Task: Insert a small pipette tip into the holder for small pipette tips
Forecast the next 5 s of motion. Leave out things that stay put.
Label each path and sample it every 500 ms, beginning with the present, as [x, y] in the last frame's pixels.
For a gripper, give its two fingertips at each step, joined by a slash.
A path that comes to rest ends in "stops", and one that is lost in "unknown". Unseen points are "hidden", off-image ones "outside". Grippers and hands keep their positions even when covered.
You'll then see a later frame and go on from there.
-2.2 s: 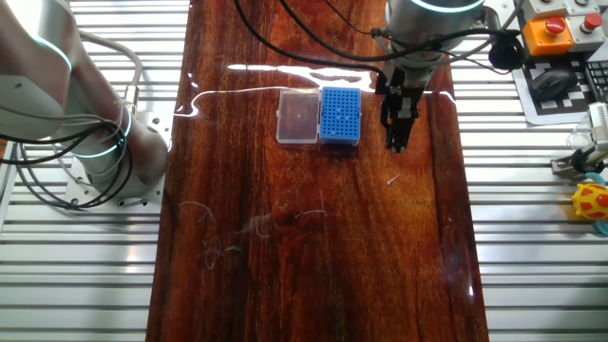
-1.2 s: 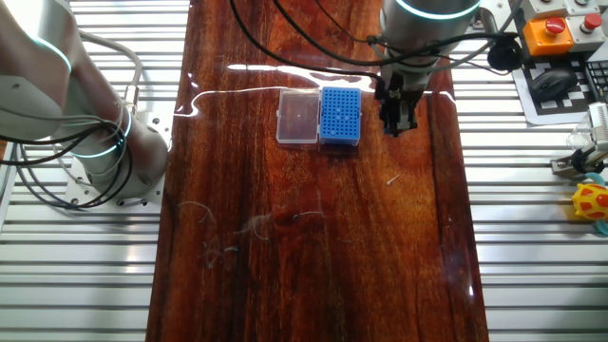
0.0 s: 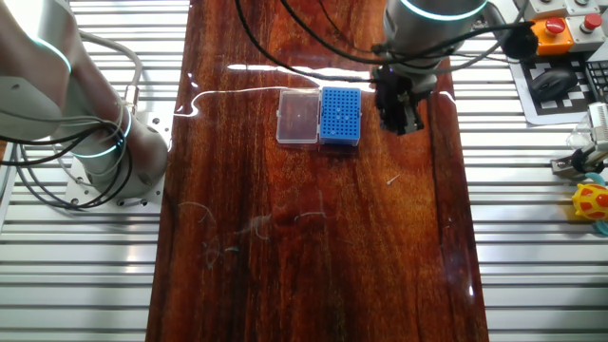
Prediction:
gripper: [386, 125]/[386, 125] [385, 128]/[385, 128] [387, 149]/[387, 149] [388, 158]/[388, 158] [388, 158]/[388, 158] [390, 168]/[397, 173] [387, 171]/[404, 183] [393, 174]/[402, 181] [401, 177]/[417, 189] [399, 177]/[414, 190] [402, 177]/[409, 184]

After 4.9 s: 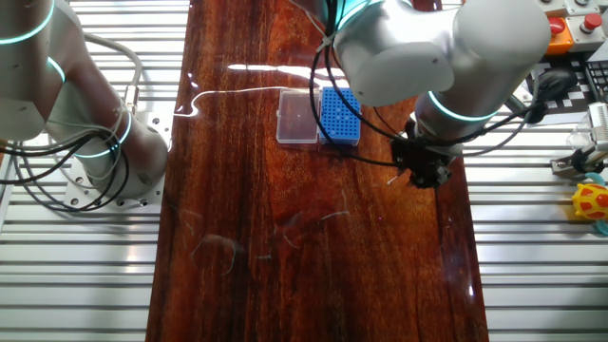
small clear pipette tip: [392, 180] [392, 180] [392, 180] [392, 180] [392, 180] [392, 180] [392, 180] [392, 180] [392, 180] [397, 172] [400, 168]
gripper: [403, 176]/[410, 183] [402, 176]/[409, 183] [394, 176]/[400, 184] [391, 176]/[397, 184] [390, 177]/[397, 184] [389, 180]/[396, 187] [385, 181]/[392, 187] [388, 181]/[394, 187] [392, 182]/[393, 182] [397, 173]/[398, 174] [398, 173]/[399, 174]

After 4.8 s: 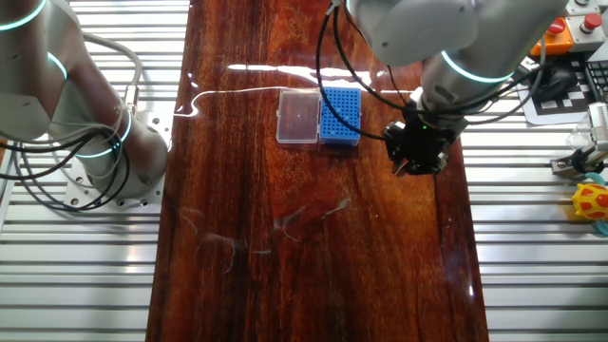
small clear pipette tip: [400, 168] [400, 168] [399, 165] [381, 154] [373, 150] [363, 143] [354, 137] [352, 136] [350, 134] stops
gripper: [398, 173]/[399, 174] [397, 173]/[398, 174] [395, 170]/[396, 171] [374, 157]/[375, 158] [372, 157]/[373, 157] [365, 152]/[366, 152] [354, 144]/[355, 145] [352, 144]/[354, 145] [349, 143]/[350, 143] [351, 137]/[352, 138] [348, 138]/[349, 138]

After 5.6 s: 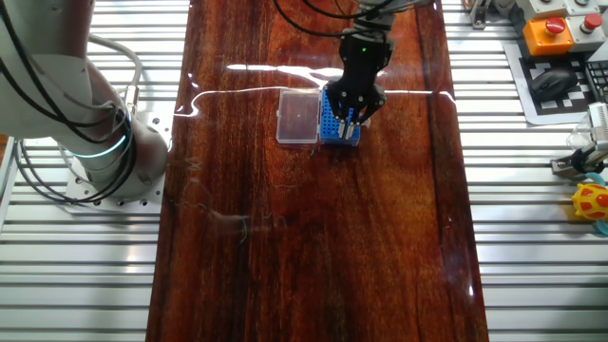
gripper: [345, 139]/[346, 139] [343, 139]/[345, 139] [346, 137]/[347, 137] [347, 135]/[349, 136] [340, 136]/[360, 142] [334, 131]/[368, 145] [344, 137]/[356, 143] [350, 139]/[350, 139] stops

